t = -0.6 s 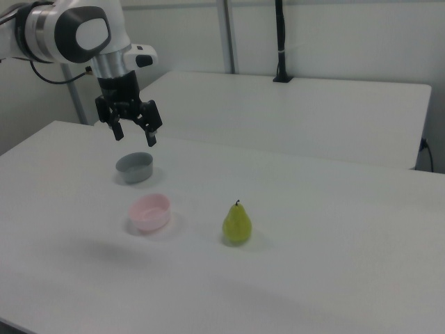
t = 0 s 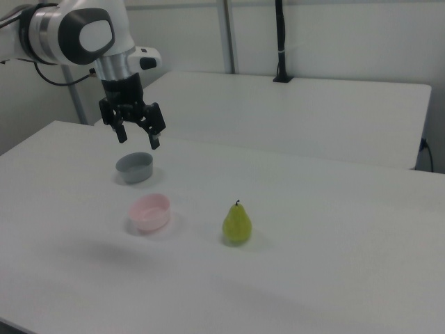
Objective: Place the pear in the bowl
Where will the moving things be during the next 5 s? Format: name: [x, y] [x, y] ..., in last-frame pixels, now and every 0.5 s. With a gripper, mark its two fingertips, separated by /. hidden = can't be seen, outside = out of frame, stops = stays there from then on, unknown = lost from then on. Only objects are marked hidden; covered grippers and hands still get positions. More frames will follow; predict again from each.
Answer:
green pear: [237, 225] [237, 225] [237, 225] [238, 225] [239, 224] [240, 222] [219, 201] [192, 174] [161, 181] [141, 193] [144, 201]
gripper: [156, 147]/[126, 142] [181, 149]/[149, 145] [227, 179]/[192, 178] [258, 214]/[225, 214] [257, 229]/[224, 229] [252, 233]/[227, 233] [250, 205]/[225, 204] [209, 180]/[184, 179] [160, 190]/[136, 189] [154, 201]/[131, 200] [159, 205]/[132, 204]

